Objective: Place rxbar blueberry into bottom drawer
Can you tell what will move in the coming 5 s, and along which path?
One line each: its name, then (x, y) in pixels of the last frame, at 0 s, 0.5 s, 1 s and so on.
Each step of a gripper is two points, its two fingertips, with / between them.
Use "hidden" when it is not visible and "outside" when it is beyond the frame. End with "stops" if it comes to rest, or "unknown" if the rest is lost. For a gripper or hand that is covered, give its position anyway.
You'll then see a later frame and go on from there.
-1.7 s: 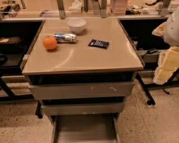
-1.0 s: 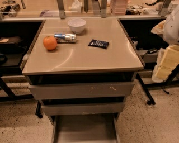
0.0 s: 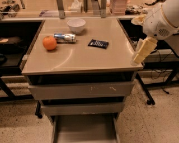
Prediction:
robot gripper with yellow fingers: (133, 64)/(132, 22) (132, 63)/(131, 22) (125, 59)/(127, 20) (115, 55)/(120, 21) (110, 54)/(116, 24) (107, 53)/(113, 26) (102, 51)/(107, 25) (99, 49)/(105, 25) (99, 49)/(105, 27) (99, 49)/(105, 30) (98, 49)/(103, 33)

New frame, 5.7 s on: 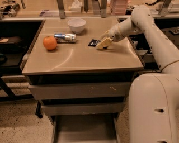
dark blue rxbar blueberry bar: (98, 44) (99, 44) (98, 44) (99, 44) (103, 45) (108, 49) (112, 58) (116, 67) (120, 72) (121, 79) (121, 92)
robot gripper with yellow fingers: (97, 48)/(100, 37) (97, 46)/(99, 39) (97, 46)/(99, 39) (98, 46)/(99, 40) (101, 47)/(103, 41) (107, 52)/(108, 44) (110, 61)/(113, 53) (114, 70)/(117, 61) (117, 76)/(120, 67) (118, 83)/(122, 73) (117, 96)/(121, 86)

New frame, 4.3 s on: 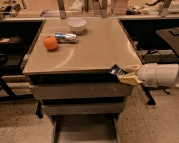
dark blue rxbar blueberry bar: (122, 75) (121, 88) (120, 100) (115, 109) (109, 110) (105, 113) (102, 122) (101, 131) (101, 134) (101, 136) (99, 134)
black laptop: hidden hidden hidden hidden hidden (172, 21) (174, 28) (176, 31) stops
robot gripper with yellow fingers: (118, 78)/(122, 69) (117, 91)/(121, 82) (116, 104)/(121, 95) (113, 114)/(117, 104) (107, 115)/(110, 105) (102, 117)/(106, 108) (100, 126)/(103, 117) (99, 134)/(102, 126) (100, 137)/(102, 129) (100, 139)/(102, 131) (98, 137)/(100, 130)

